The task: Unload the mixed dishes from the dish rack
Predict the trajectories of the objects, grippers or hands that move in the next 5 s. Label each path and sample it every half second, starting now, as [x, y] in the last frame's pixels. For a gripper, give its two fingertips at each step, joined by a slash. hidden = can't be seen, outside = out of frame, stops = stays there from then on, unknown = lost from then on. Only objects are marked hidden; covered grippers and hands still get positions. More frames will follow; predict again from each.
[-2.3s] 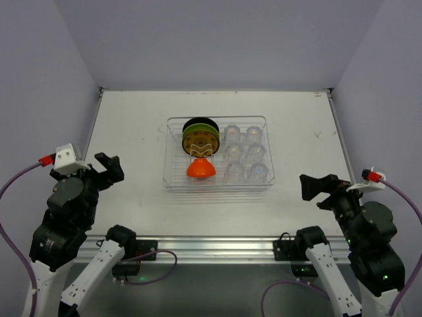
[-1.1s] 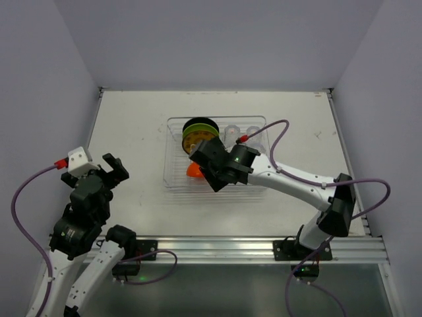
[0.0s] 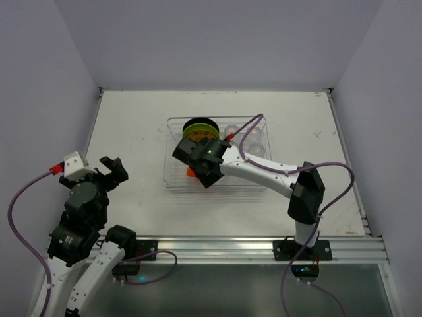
orange bowl: [201, 168] [201, 168] [200, 167] [199, 166] [198, 163] [197, 162] [197, 162] [197, 162] [195, 162] [192, 159] [190, 156]
robot's right gripper: [191, 157]/[205, 176] [191, 160]/[205, 178] [190, 157]/[203, 176] [189, 151]/[199, 170] [189, 150]/[195, 166] [191, 156]/[195, 166] [191, 154]/[195, 165] [191, 153]/[193, 164] [192, 154]/[193, 161] [189, 153]/[189, 157] [185, 147]/[185, 150]

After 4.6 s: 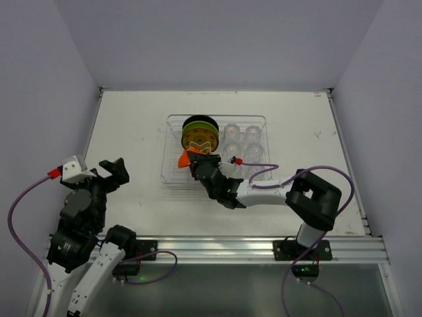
orange bowl: [192, 158] [189, 155] [188, 155] [197, 148] [246, 124] [307, 114] [303, 133] stops
robot's left gripper: [95, 168]/[120, 158] [95, 168]/[120, 158] [95, 168]/[120, 158] [94, 168]/[119, 158] [94, 168]/[119, 158] [97, 167]/[122, 158] [101, 166]/[126, 157] [102, 165]/[127, 157] [111, 160]/[137, 154] [166, 119]/[189, 124] [196, 120]/[212, 135]
robot's right gripper: [188, 152]/[188, 155] [185, 147]/[185, 150] [181, 145]/[181, 147] [180, 147]/[181, 148] [236, 114]/[238, 115] [293, 108]/[296, 108] [293, 135]/[295, 135] [294, 138]/[299, 137] [285, 128]/[307, 126] [262, 151]/[285, 154] [263, 161]/[285, 160]

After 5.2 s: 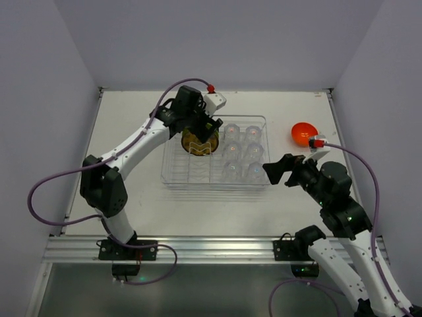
yellow patterned plate: [200, 141] [200, 141] [200, 141] [200, 141] [200, 141] [200, 141] [200, 142] [203, 140] hidden hidden [219, 145]
robot's left gripper: [196, 118]/[211, 135] [200, 123]/[208, 134] [199, 120]/[210, 135] [202, 118]/[211, 132] [201, 125]/[209, 137] [200, 129]/[203, 134] [200, 130]/[201, 133] [203, 130]/[204, 132] [200, 126]/[201, 128] [197, 121]/[197, 121] [196, 133]/[196, 133]
robot's right gripper: [264, 164]/[285, 161] [264, 168]/[284, 164] [263, 168]/[283, 164] [262, 168]/[281, 164] [262, 169]/[281, 164] [261, 170]/[280, 165] [260, 171]/[279, 166] [260, 172]/[278, 166] [260, 172]/[279, 166] [259, 169]/[277, 165] [250, 163]/[265, 161]

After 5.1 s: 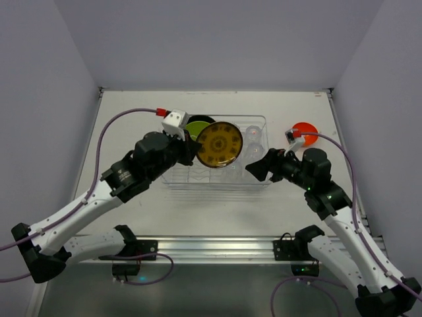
yellow patterned plate: [219, 145] [233, 168] [231, 171] [233, 169] [260, 161] [304, 155] [310, 165] [302, 167] stops
robot's left gripper: [201, 144]/[201, 144] [215, 167]/[215, 167] [212, 168]/[212, 168] [214, 170]/[214, 171] [182, 157]/[200, 159] [138, 161]/[161, 159] [143, 164]/[166, 165] [149, 157]/[174, 160] [163, 115]/[190, 121] [186, 117]/[200, 131] [196, 113]/[205, 128]
robot's right gripper: [247, 166]/[260, 164] [244, 171]/[250, 167] [252, 168]/[260, 165] [250, 168]/[250, 168] [265, 163]/[266, 163] [315, 172]/[315, 172] [312, 180]/[312, 181] [305, 173]/[306, 185] [308, 154]/[314, 173] [287, 156]/[298, 168] [282, 159]/[294, 167]

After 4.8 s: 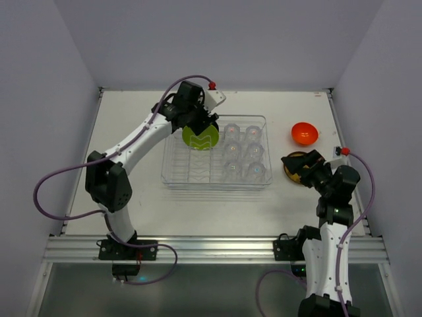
green plate: [200, 135] [200, 135] [201, 136] [203, 135] [204, 123] [205, 120] [233, 158] [238, 170] [240, 169] [261, 157] [303, 149]
robot's left gripper: [190, 111]/[203, 127] [197, 118]/[203, 128] [199, 123]/[202, 127] [201, 124]/[202, 126] [200, 113]/[201, 115] [198, 111]/[198, 111] [221, 150]/[221, 150] [224, 166]/[225, 166] [225, 165]/[225, 165] [219, 157]/[231, 161] [160, 137]/[183, 140]
robot's right gripper: [283, 158]/[295, 167] [280, 162]/[292, 169] [279, 163]/[291, 170] [279, 163]/[291, 169] [279, 163]/[292, 170] [279, 164]/[291, 170] [271, 165]/[278, 165] [255, 168]/[262, 166] [256, 169]/[260, 168] [260, 167]/[260, 167] [313, 160]/[313, 160]

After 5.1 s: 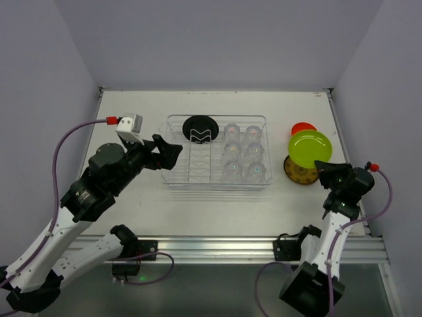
green plate: [310, 149] [311, 158] [308, 163] [304, 163] [303, 165] stops
robot's left gripper: [158, 142]/[181, 146] [146, 163]/[171, 167] [150, 163]/[174, 167] [149, 163]/[173, 168] [150, 164]/[174, 168] [167, 152]/[190, 158] [190, 120]/[207, 138] [192, 107]/[201, 127] [198, 117]/[200, 125] [199, 119]/[199, 119] [199, 117]/[199, 117]
robot's right gripper: [316, 162]/[316, 162] [318, 170]/[318, 171] [315, 172]/[315, 174] [311, 169]/[313, 174] [312, 169]/[316, 181] [308, 162]/[319, 179] [291, 166]/[305, 178] [286, 167]/[301, 177] stops

